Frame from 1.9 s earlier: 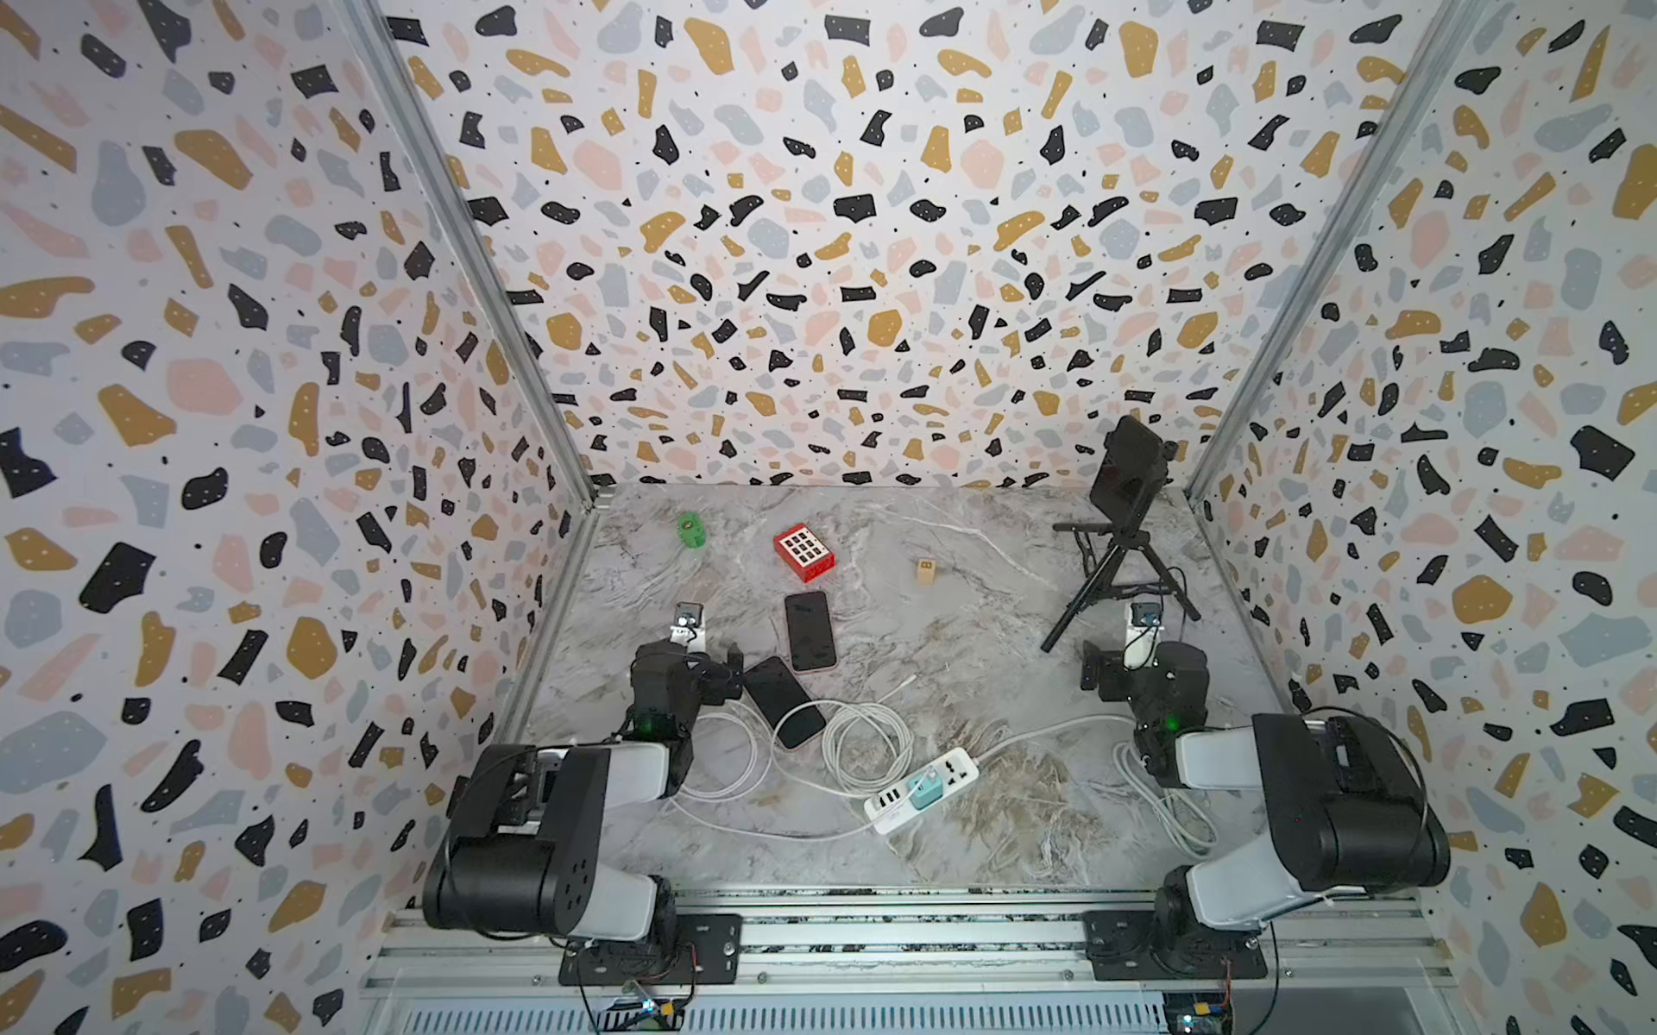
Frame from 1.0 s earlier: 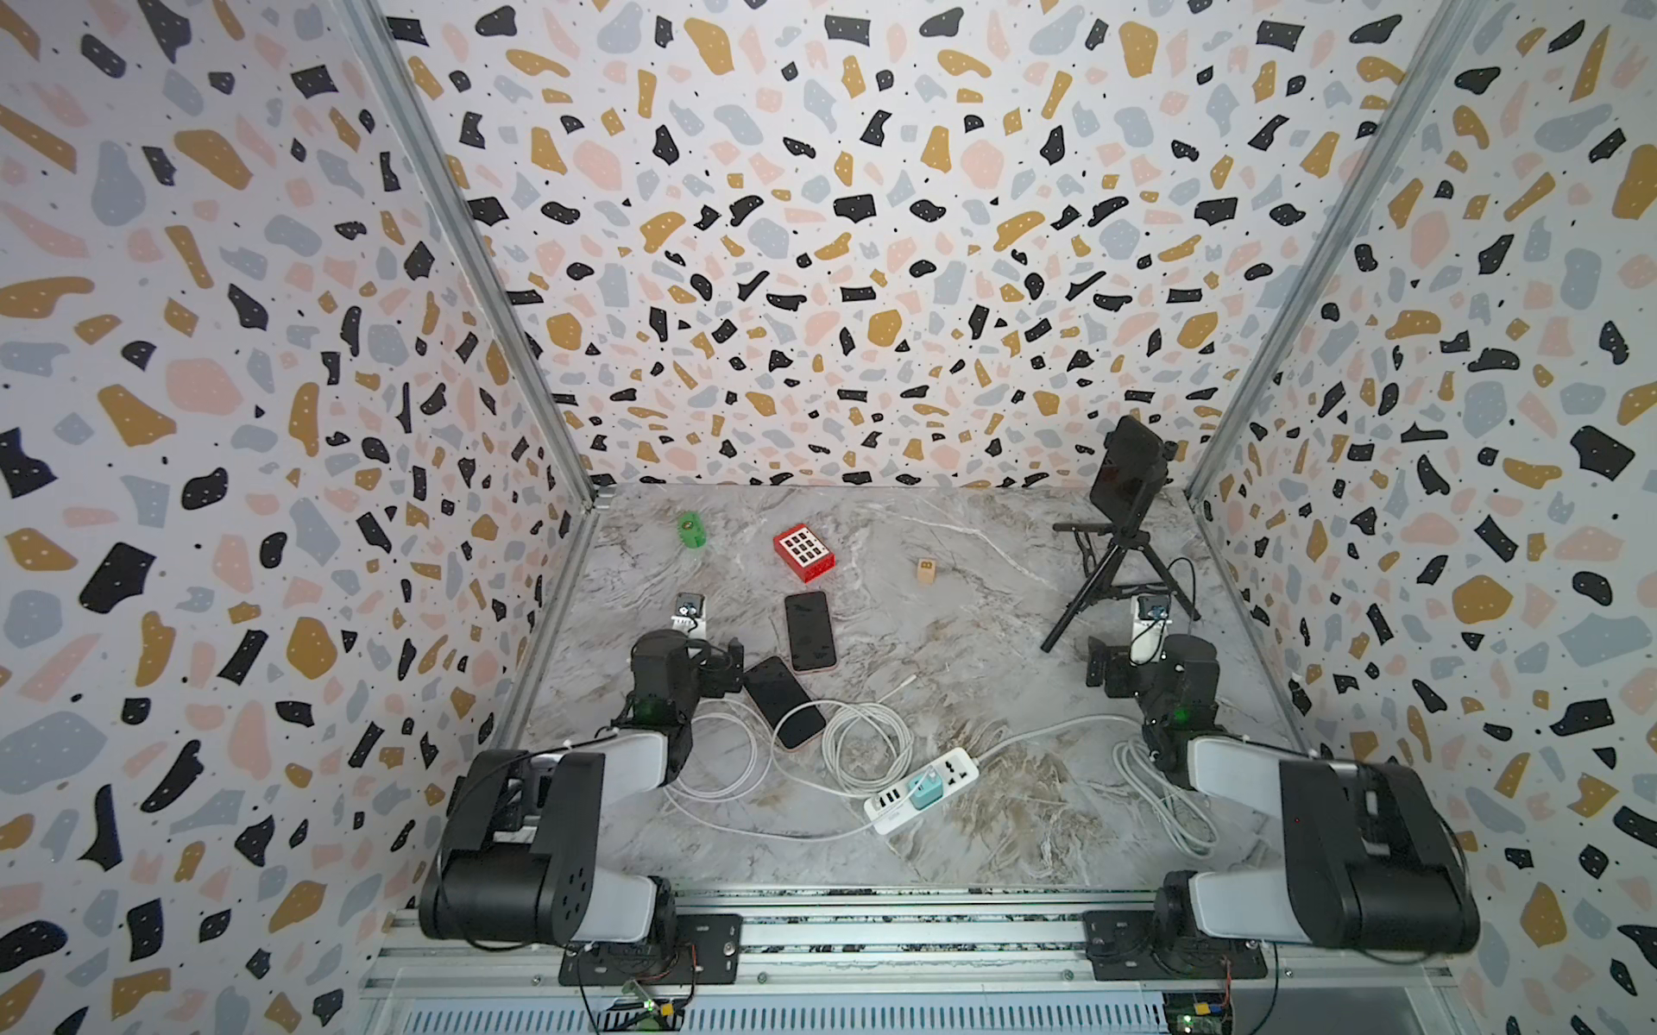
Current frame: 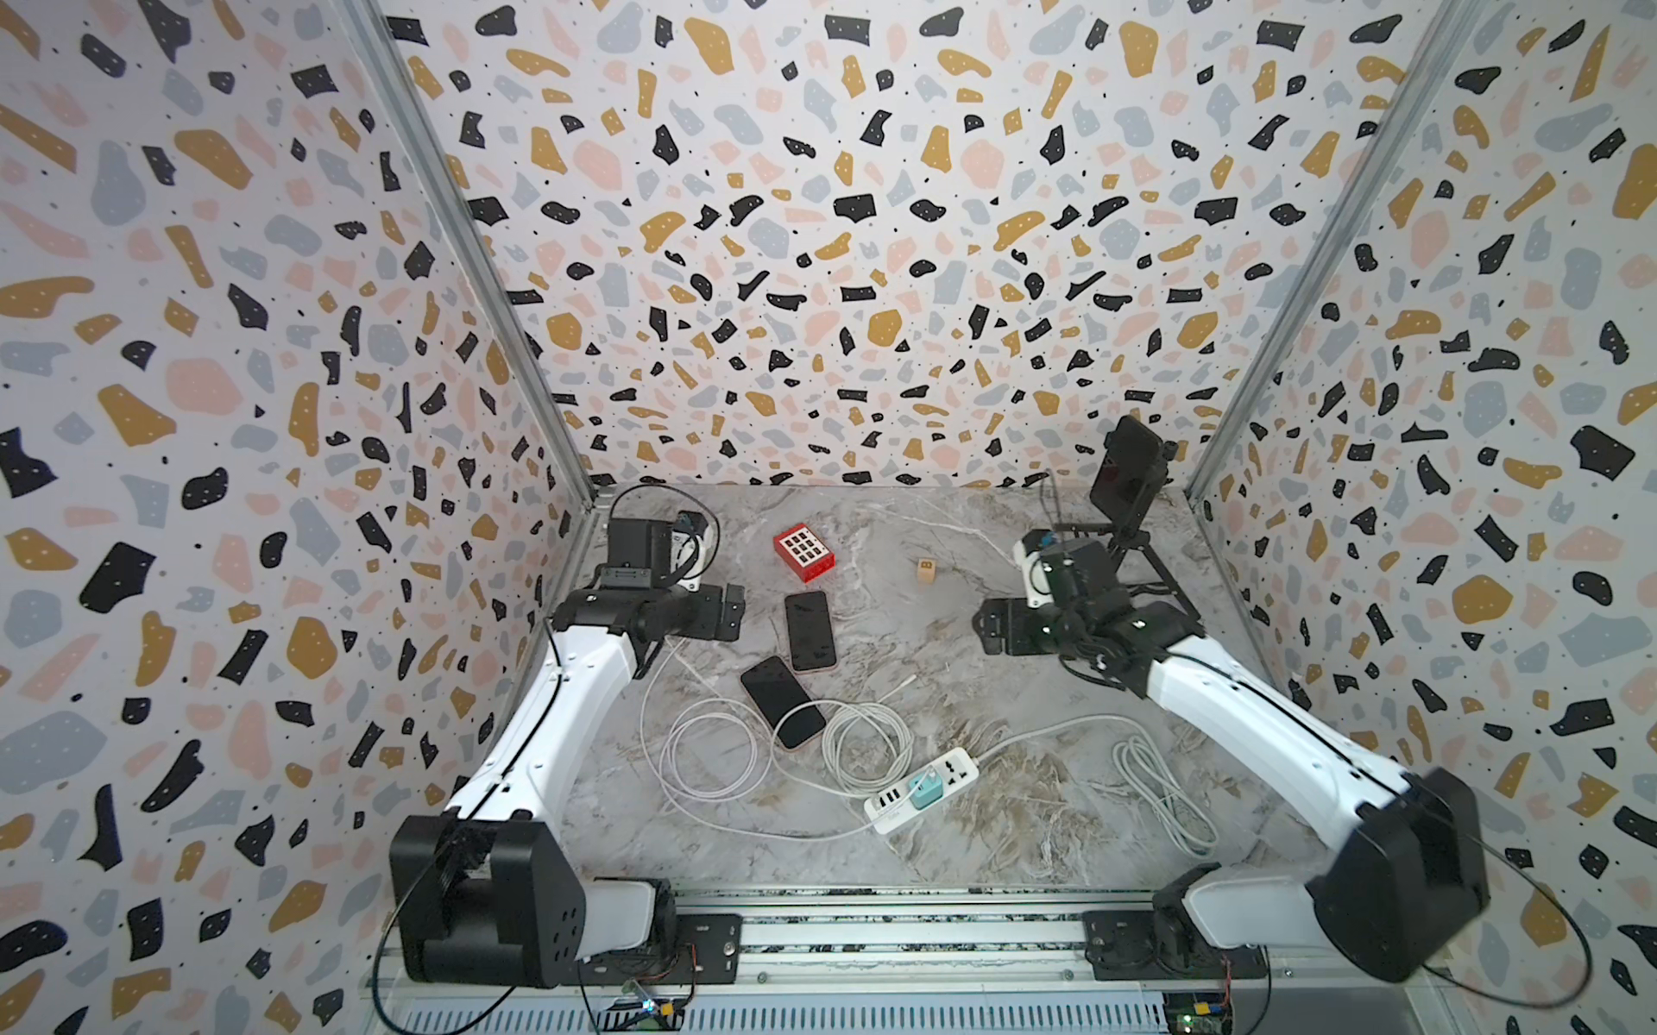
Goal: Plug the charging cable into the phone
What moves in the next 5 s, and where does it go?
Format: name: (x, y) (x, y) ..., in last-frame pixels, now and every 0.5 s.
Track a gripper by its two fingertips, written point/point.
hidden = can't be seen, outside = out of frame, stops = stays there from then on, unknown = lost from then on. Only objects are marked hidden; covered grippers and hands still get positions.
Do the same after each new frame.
tightly coiled white charging cable: (857, 743) (857, 743) (857, 743) (857, 743) (857, 743) (847, 724) (864, 699) (883, 688) stops
left gripper: (743, 590)/(738, 637) (751, 595)/(741, 644) (754, 598)/(743, 647) (756, 603)/(746, 649) (761, 603)/(751, 652) (784, 611)/(771, 652) (786, 609)/(773, 652) (808, 603)/(792, 637) (865, 628)/(829, 659) (875, 647)/(834, 670) (884, 640)/(848, 662)
right gripper: (981, 608)/(981, 649) (917, 635)/(914, 668) (883, 650)/(883, 681) (880, 660)/(891, 688) (873, 657)/(886, 681) (860, 629)/(862, 642) (890, 598)/(895, 611) (916, 582)/(922, 595) (921, 591)/(926, 602) (896, 611)/(901, 621) (896, 606)/(901, 616)

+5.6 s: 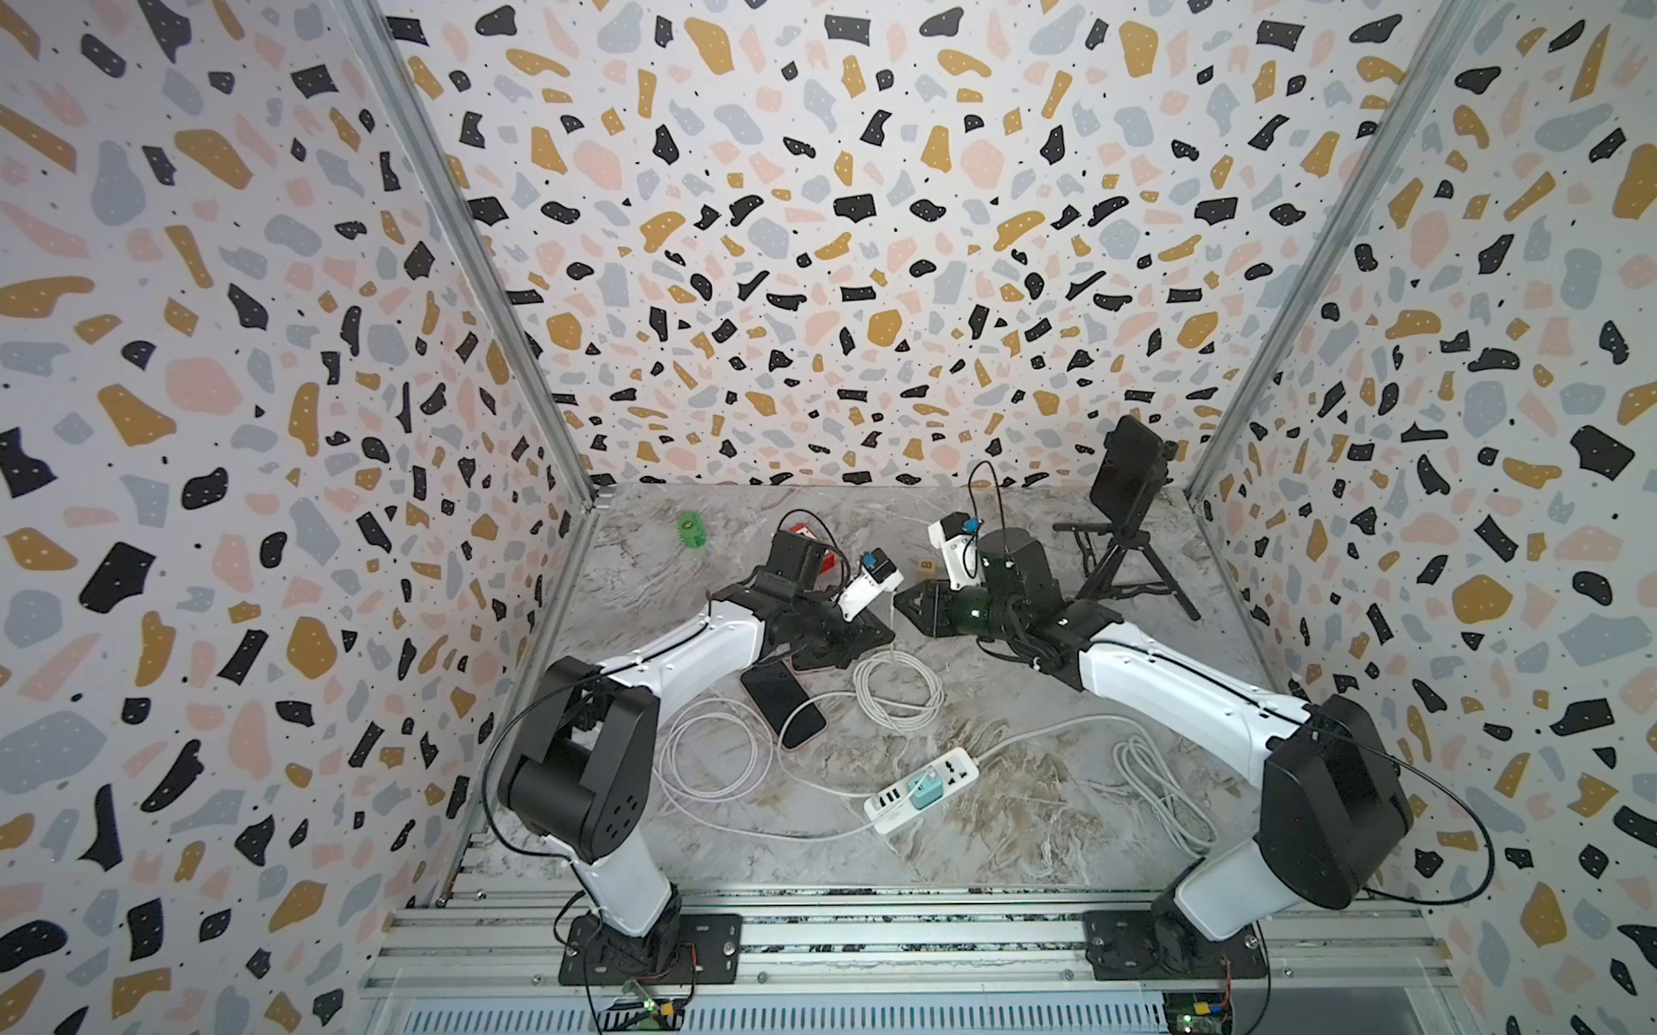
left gripper: (893, 631)/(865, 652) (898, 633)/(869, 651) (901, 631)/(872, 649) (904, 629)/(875, 647) (904, 629)/(875, 647) (902, 631)/(876, 658) (874, 601)/(882, 631) (883, 624)/(878, 641) stops
right gripper: (896, 600)/(901, 611) (897, 604)/(902, 616) (899, 600)/(904, 618) (900, 598)/(905, 618) (894, 602)/(902, 618) (894, 607)/(902, 624) (884, 637)/(889, 647) stops

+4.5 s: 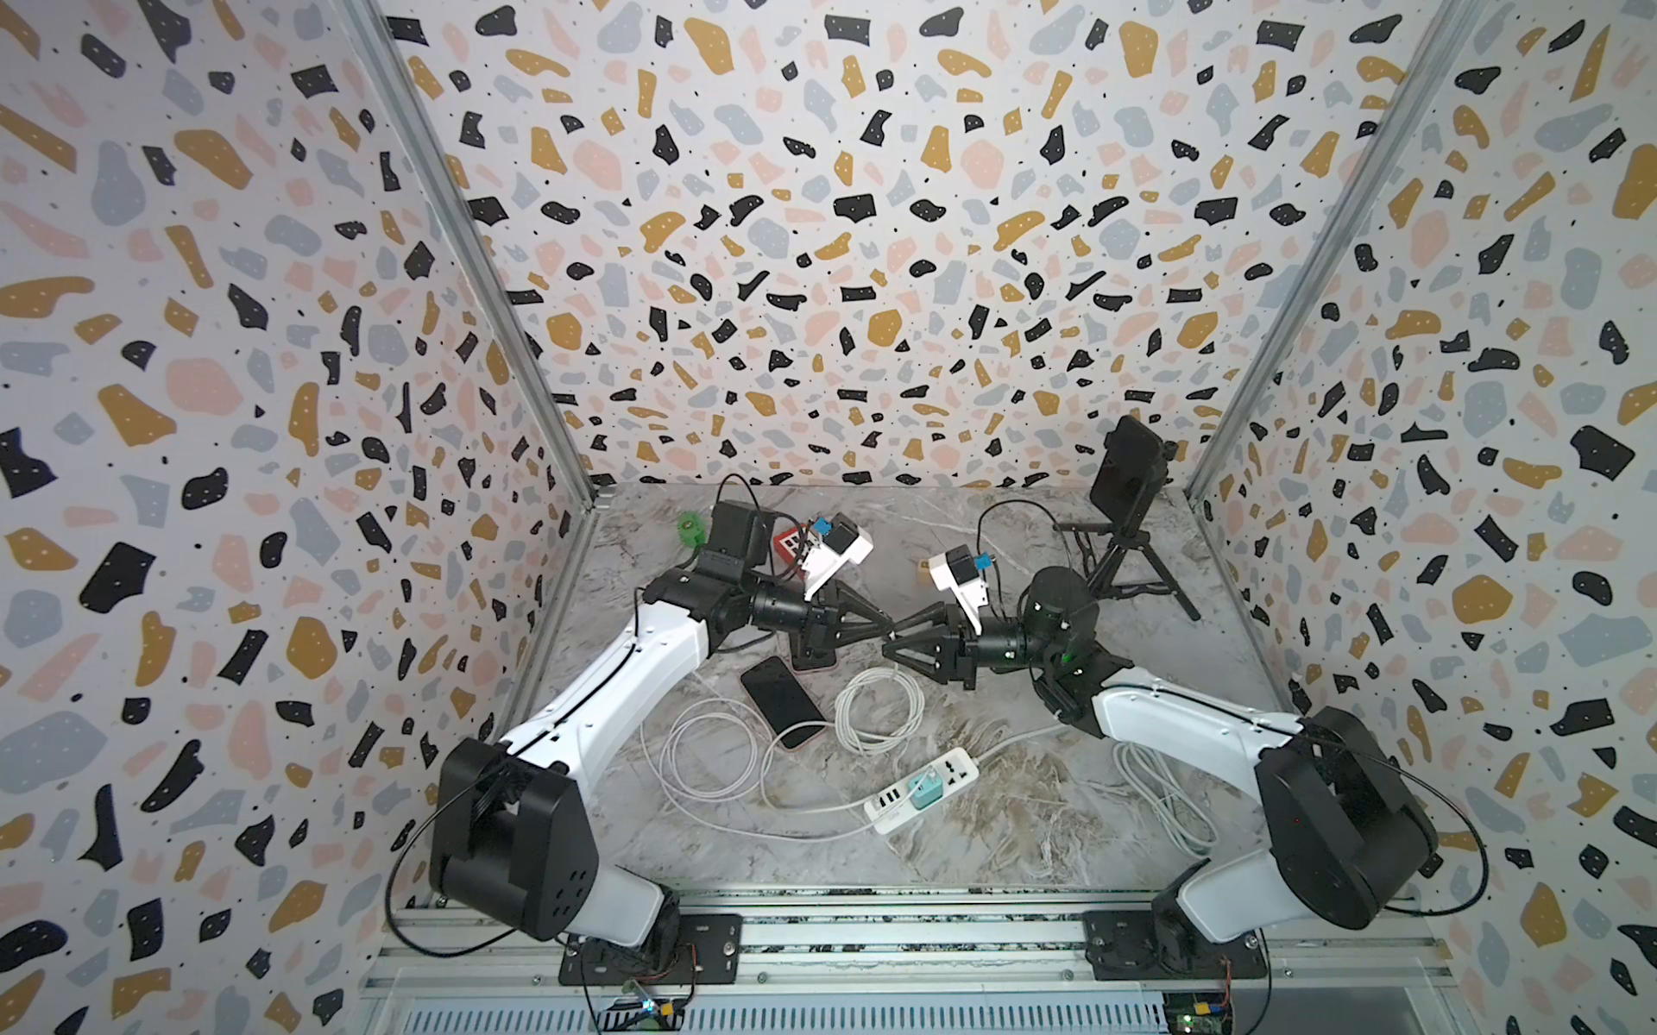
left gripper: (896, 626)/(891, 634) (896, 623)/(888, 634) (896, 619)/(886, 641) (896, 624)/(891, 634) (901, 623)/(896, 631) (901, 621)/(893, 632) (898, 625)/(890, 637) (882, 609)/(874, 647) (805, 582)/(790, 609) (844, 614)/(786, 619) (846, 626)/(777, 634)

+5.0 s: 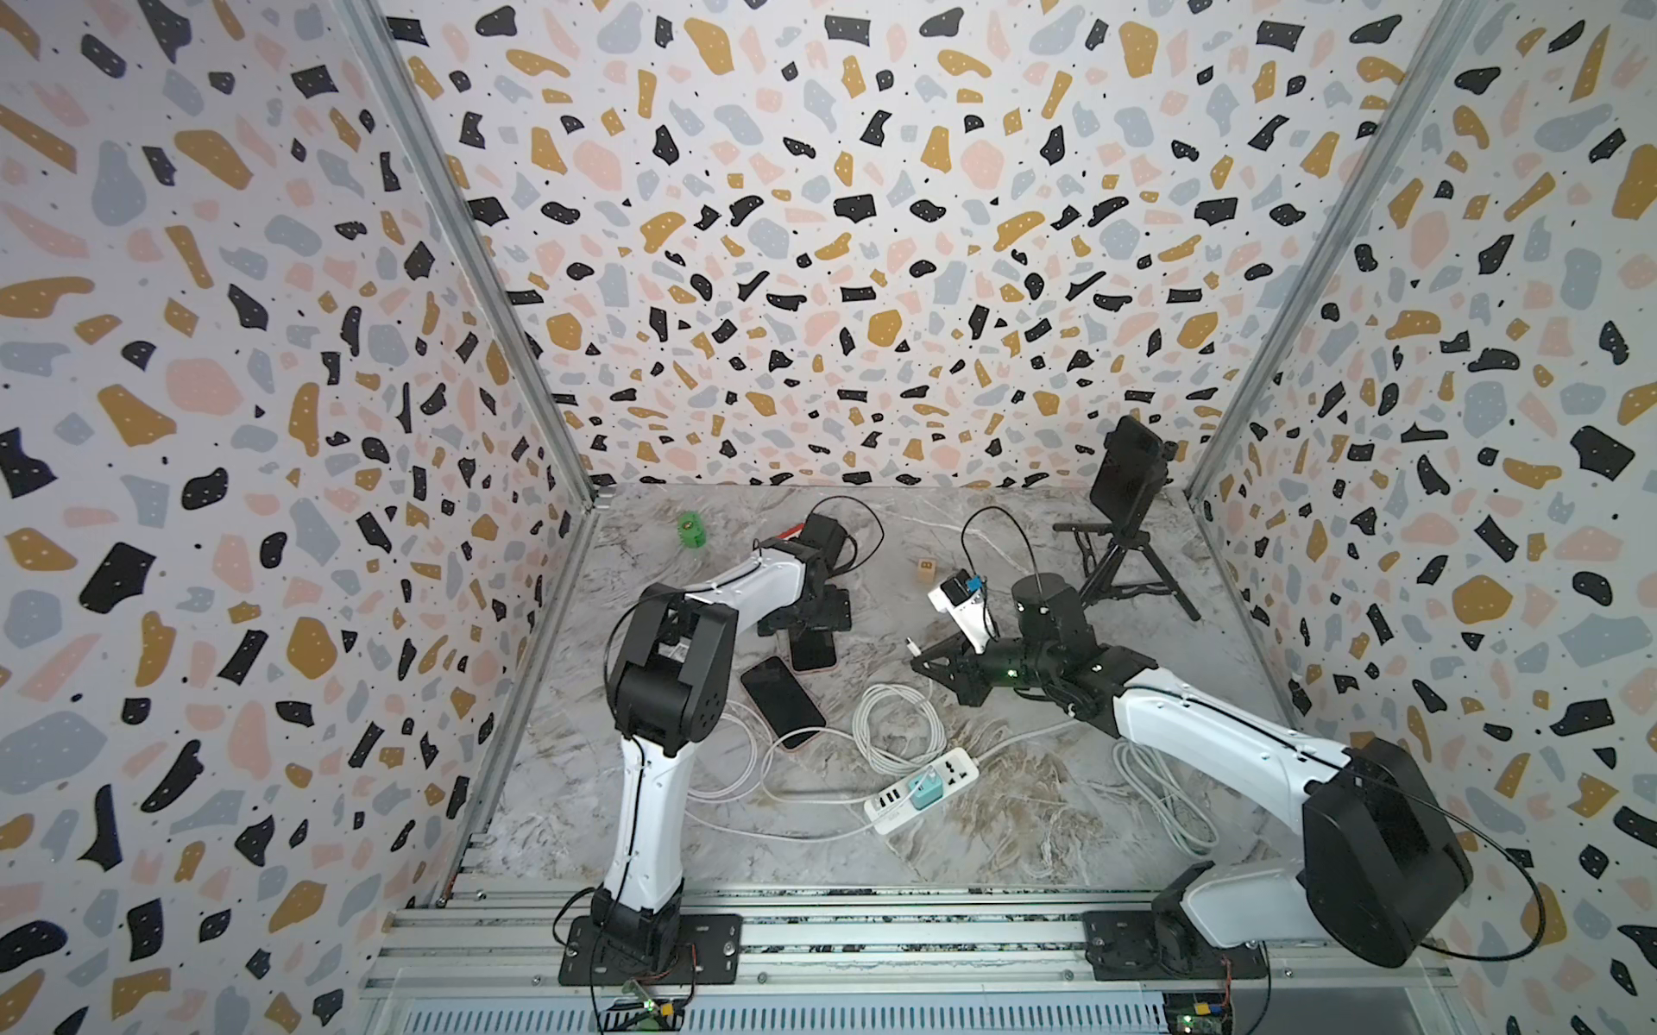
left gripper: (847, 626)/(777, 634) (840, 622)/(775, 632) (839, 608)/(780, 626) (843, 590)/(795, 626) stops
right gripper: (911, 657)/(914, 668) (911, 655)/(914, 666) (894, 660)/(897, 670) (872, 668)/(877, 678) stops

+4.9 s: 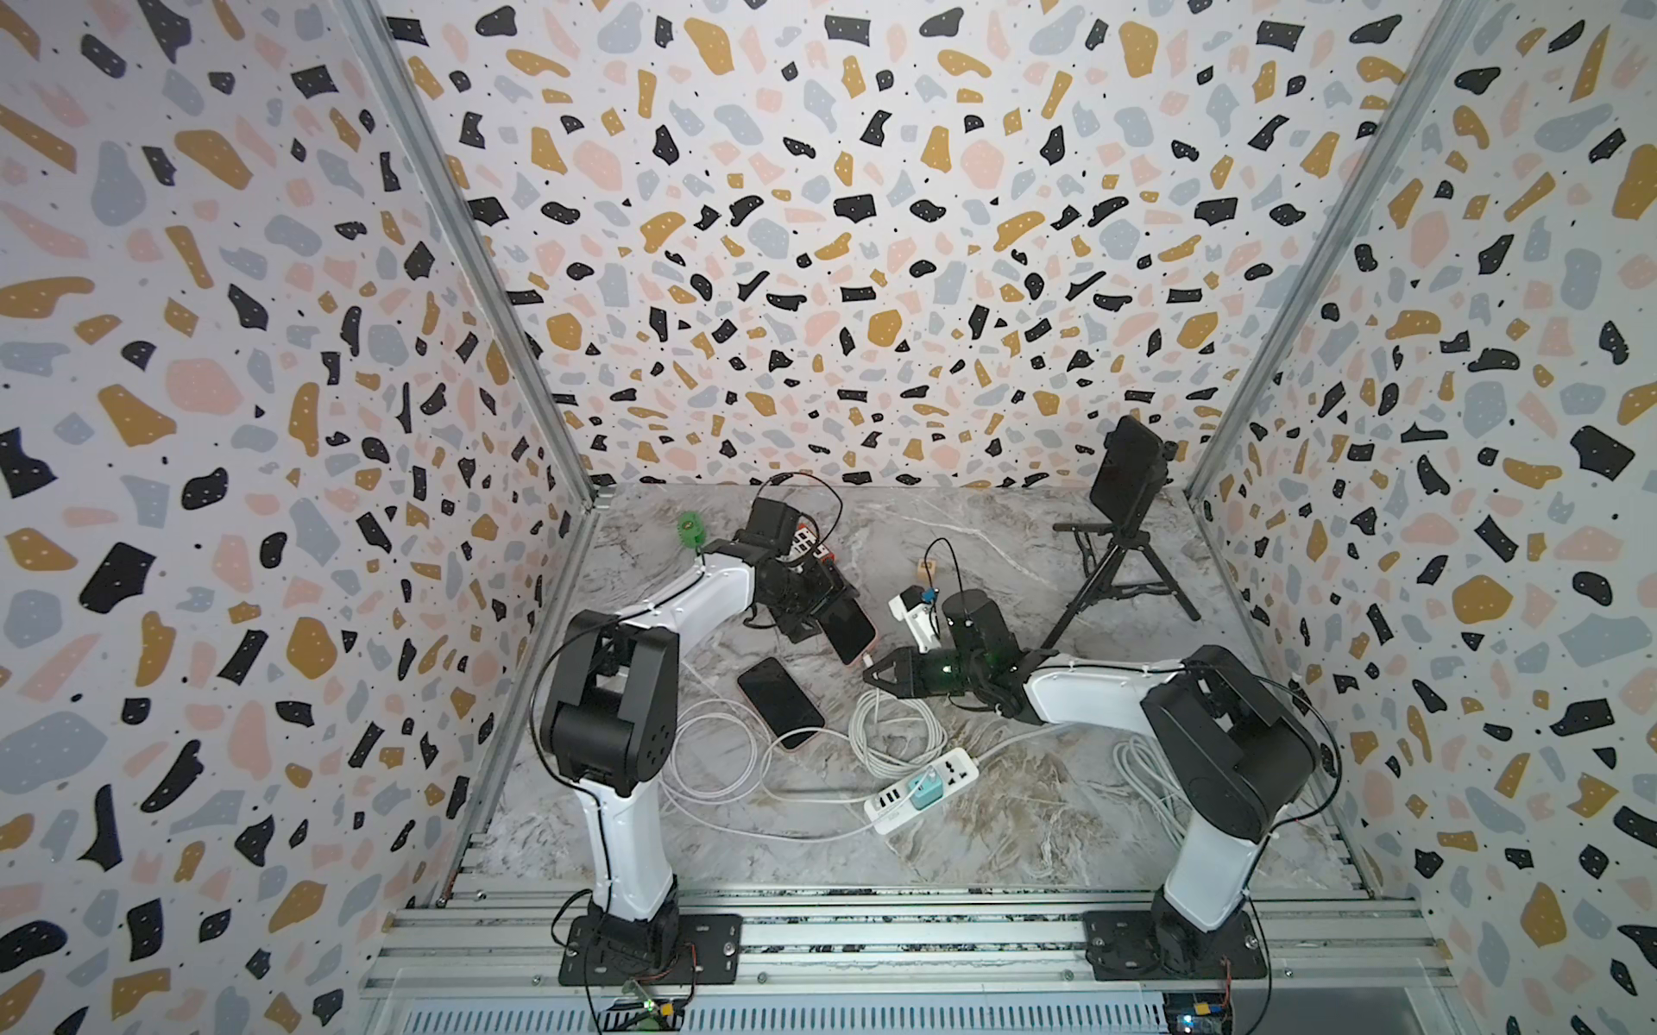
black smartphone: (841, 621) (841, 619) (841, 618) (839, 618) (837, 627) (833, 629) (849, 626) (941, 596) (973, 586) stops
left gripper: (852, 593)/(803, 637) (850, 590)/(800, 634) (849, 590)/(800, 634) (847, 590)/(798, 634) (844, 601)/(798, 643) (844, 603)/(794, 647) (840, 599)/(790, 644) (832, 582)/(781, 631) (815, 591)/(757, 636) (788, 579)/(776, 619) (744, 603)/(741, 643)
right gripper: (865, 670)/(870, 681) (865, 666)/(870, 676) (867, 665)/(872, 675) (863, 665)/(868, 675) (867, 638)/(867, 671) (850, 623)/(848, 657) (862, 617)/(862, 649) (949, 595)/(954, 622) (981, 588)/(979, 614) (991, 590)/(984, 618) (960, 598)/(957, 633)

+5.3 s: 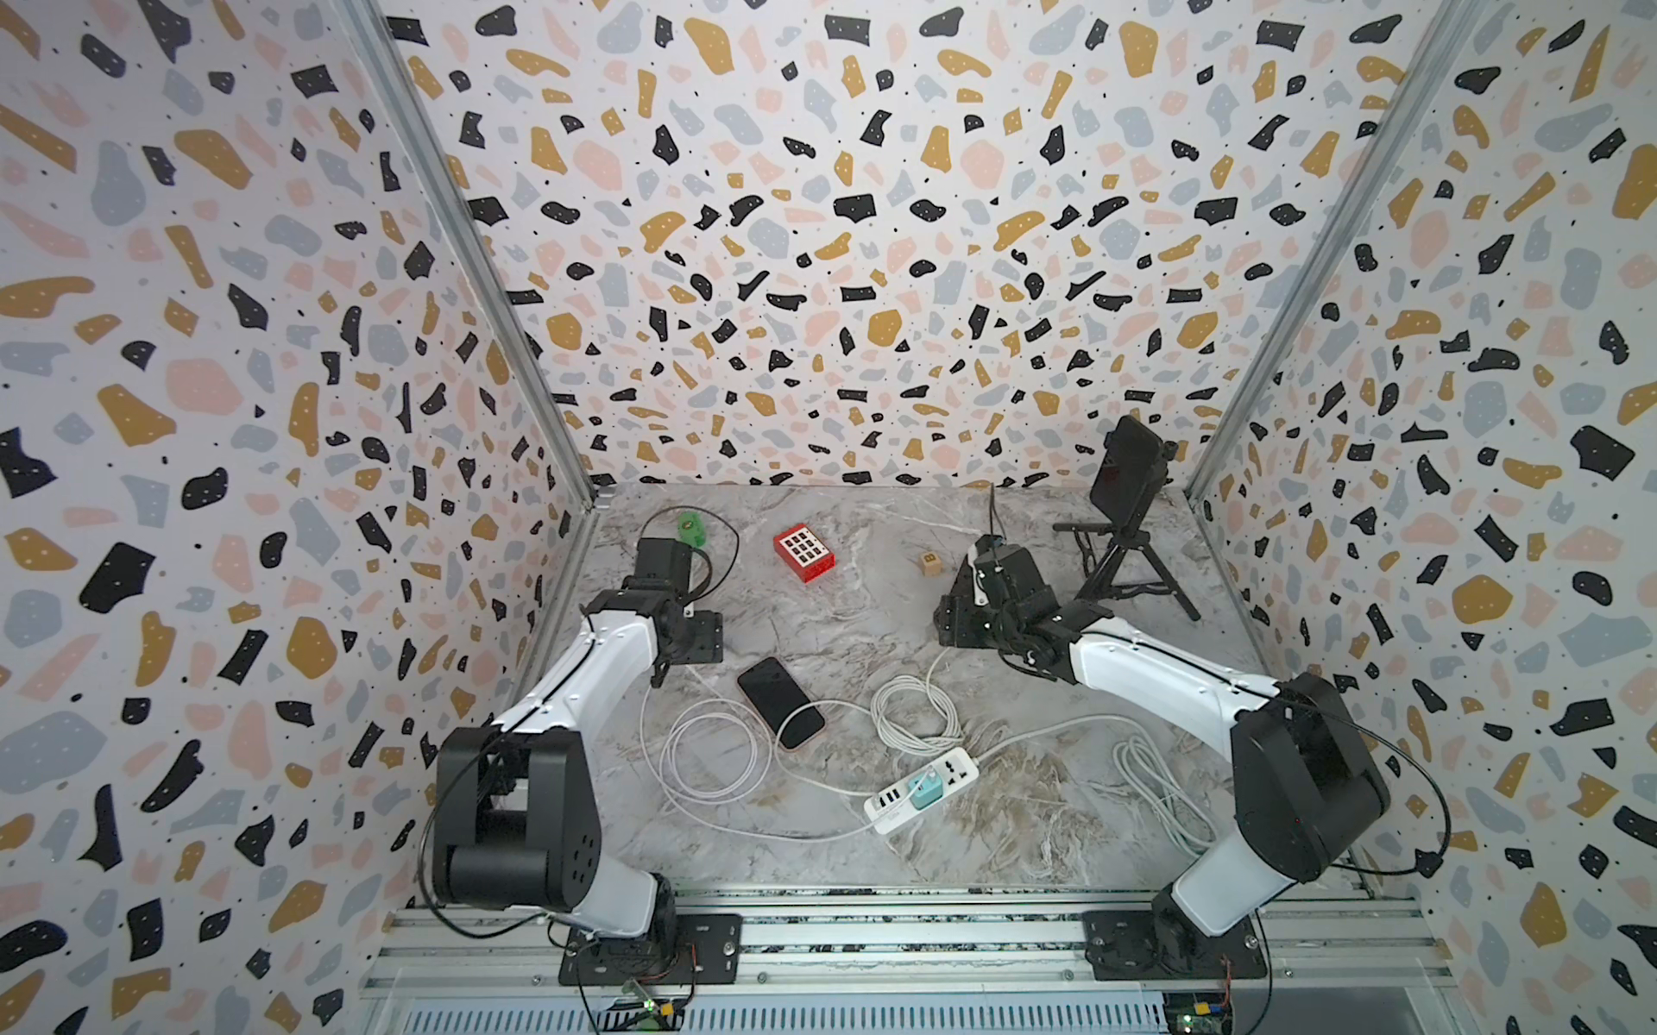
left gripper: (720, 618)/(717, 660) (709, 608)/(694, 639) (708, 608)/(690, 637) (698, 604)/(679, 634) (695, 598)/(684, 626) (697, 621)/(680, 645) (692, 621)/(678, 638) (696, 616)/(689, 625) (711, 613)/(706, 621) stops
right gripper: (940, 603)/(940, 642) (919, 621)/(924, 662) (919, 618)/(924, 660) (911, 619)/(916, 660) (874, 623)/(876, 662) (880, 619)/(882, 661) (881, 620)/(883, 661) (840, 628)/(844, 668) (762, 638)/(768, 675) (720, 632)/(728, 669) (709, 634)/(717, 670)

